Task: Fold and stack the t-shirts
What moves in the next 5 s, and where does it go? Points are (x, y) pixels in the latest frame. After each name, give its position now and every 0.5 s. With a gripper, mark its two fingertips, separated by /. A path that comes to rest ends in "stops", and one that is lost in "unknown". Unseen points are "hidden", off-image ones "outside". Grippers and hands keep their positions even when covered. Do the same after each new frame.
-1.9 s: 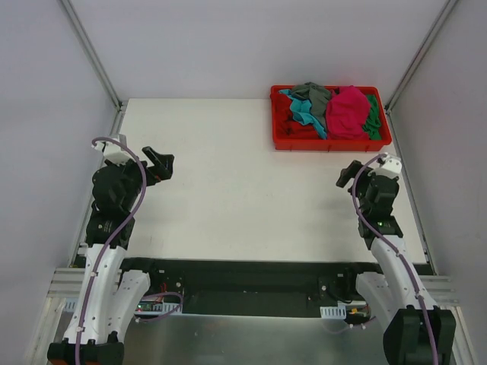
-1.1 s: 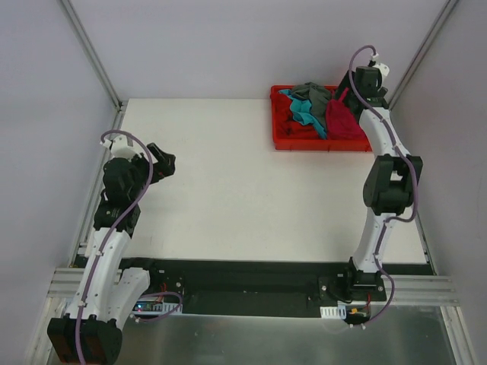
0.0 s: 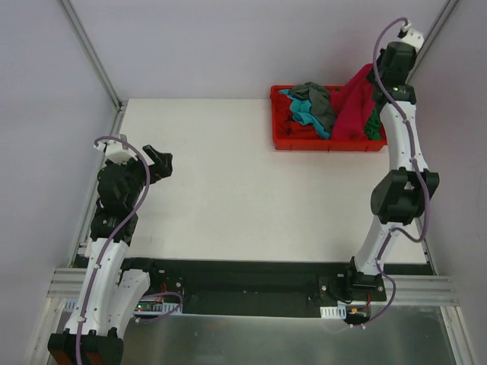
magenta t-shirt: (354, 106) (344, 100) (273, 144) (279, 175) (290, 186) stops
robot's left gripper: (144, 160)/(169, 153) (148, 162)/(173, 156) (151, 164)/(175, 158) (154, 167)/(177, 160) (184, 184)/(203, 177) (213, 208)/(229, 204) (226, 206)/(238, 204) (227, 206)/(228, 206) (226, 206)/(227, 206) (224, 205)/(225, 205) (216, 197)/(217, 197)
robot's right gripper: (378, 70)/(378, 70) (348, 43)/(348, 43) (294, 59)/(294, 59) (310, 129)/(310, 129) (340, 149)/(366, 159) (318, 181)/(343, 187) (306, 190)/(330, 194) (294, 197)/(318, 196) (268, 201)/(289, 197) (282, 202)/(289, 201) (304, 201)/(304, 201)

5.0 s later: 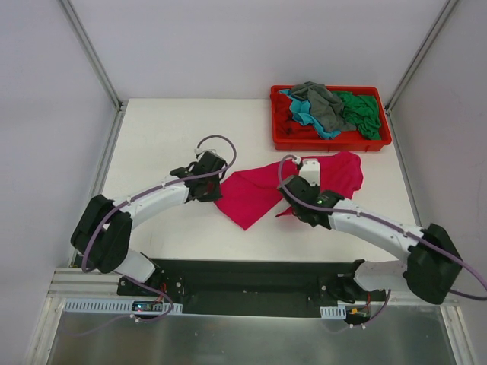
magenta t-shirt: (291, 186) (273, 177) (289, 155) (268, 186) (256, 200) (248, 214) (247, 214) (245, 214) (240, 212) stops
robot's left gripper: (215, 196)/(215, 196) (188, 152)/(188, 151) (146, 108)/(147, 108) (85, 102)/(85, 102) (154, 110)/(155, 110) (178, 151)/(178, 151) (173, 152)/(173, 152) (168, 152)/(169, 151) (154, 145)/(156, 144) (147, 150)/(172, 141) (161, 187)/(185, 177)
robot's right gripper: (307, 199)/(307, 199) (368, 166)/(368, 166) (418, 109)/(418, 109) (458, 102)/(458, 102) (325, 82)/(325, 82) (287, 134)/(287, 134) (284, 130)/(284, 130) (276, 130)/(276, 130) (273, 127)/(274, 127) (275, 136)/(297, 127) (267, 160)/(282, 152)

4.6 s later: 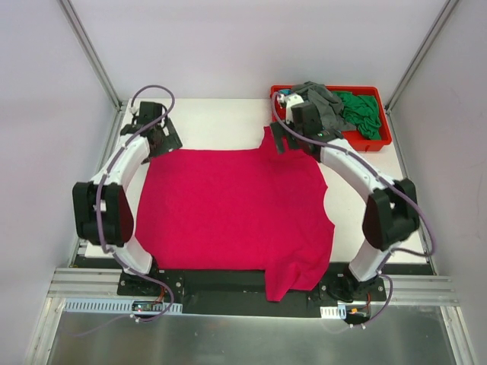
robot's left gripper: (151, 159)/(176, 149) (162, 187)/(186, 176) (161, 189)/(184, 178) (159, 190)/(182, 180) (159, 191)/(182, 181) (159, 191)/(182, 181) (159, 191)/(182, 181) (159, 191)/(182, 181) (159, 191)/(182, 181) (159, 190)/(182, 180) (146, 157)/(168, 145)
robot's right gripper: (279, 144)/(303, 136) (265, 164)/(279, 156) (272, 163)/(282, 158) (277, 158)/(281, 156) (270, 161)/(277, 157) (274, 153)/(281, 150) (283, 151)/(292, 148) (268, 155)/(279, 151) (275, 149)/(282, 148) (282, 151)/(282, 151) (286, 142)/(286, 142)

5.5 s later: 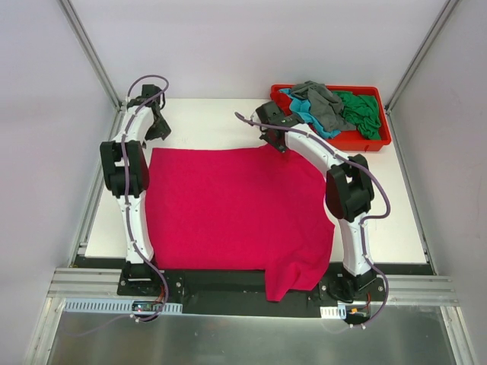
magenta t-shirt: (239, 211) (239, 211) (239, 211) (239, 214) (240, 220) (240, 225) (240, 227) (240, 227) (240, 227) (240, 226) (244, 214)
robot's left gripper: (144, 146)/(161, 139) (147, 151)/(159, 147) (155, 153)/(156, 153) (153, 155)/(154, 155) (153, 184)/(153, 184) (153, 189)/(153, 189) (144, 183)/(145, 183) (145, 194)/(146, 194) (134, 197)/(157, 182) (155, 200)/(176, 186) (161, 188)/(181, 174)
robot's right gripper: (288, 144)/(288, 144) (287, 149)/(287, 149) (287, 149)/(287, 149) (290, 144)/(290, 144) (296, 173)/(296, 173) (305, 188)/(305, 188) (305, 189)/(305, 189) (303, 202)/(303, 201) (291, 222)/(306, 199) (286, 197)/(310, 194) (290, 188)/(314, 190)

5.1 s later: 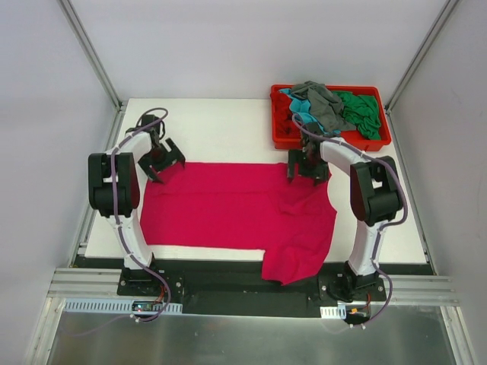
magenta t-shirt: (245, 211) (247, 201) stops
robot's left gripper: (163, 181)/(183, 167) (166, 165)/(185, 150) (151, 198)/(172, 182) (150, 204)/(171, 188) stops
robot's right gripper: (292, 182)/(314, 184) (296, 165)/(320, 166) (309, 202)/(327, 205) (312, 201)/(324, 204) (314, 200)/(320, 201) (317, 201)/(317, 201) (320, 203)/(321, 203) (312, 199)/(320, 200) (310, 198)/(318, 200) stops

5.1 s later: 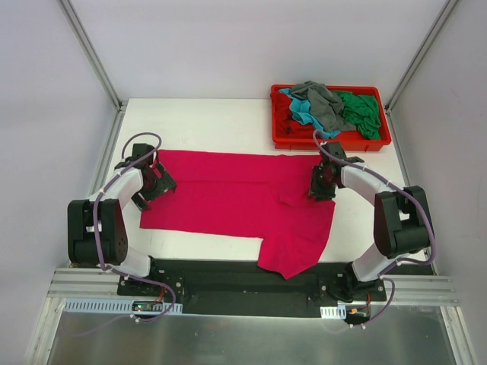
robot's left gripper: (150, 206)/(172, 191) (150, 207)/(172, 192) (150, 207)/(172, 192) (150, 207)/(172, 192) (139, 216)/(157, 196) (138, 243)/(150, 223) (147, 221)/(147, 221) (149, 218)/(149, 218) (152, 218)/(152, 218) (151, 217)/(152, 217) (150, 206)/(150, 205)
robot's right gripper: (309, 198)/(315, 199) (314, 201)/(314, 201) (316, 205)/(316, 205) (314, 208)/(326, 212) (300, 207)/(324, 209) (296, 214)/(319, 215) (295, 214)/(318, 213) (275, 256)/(294, 240) (280, 280)/(294, 264) (293, 263)/(294, 262) (301, 225)/(302, 225)

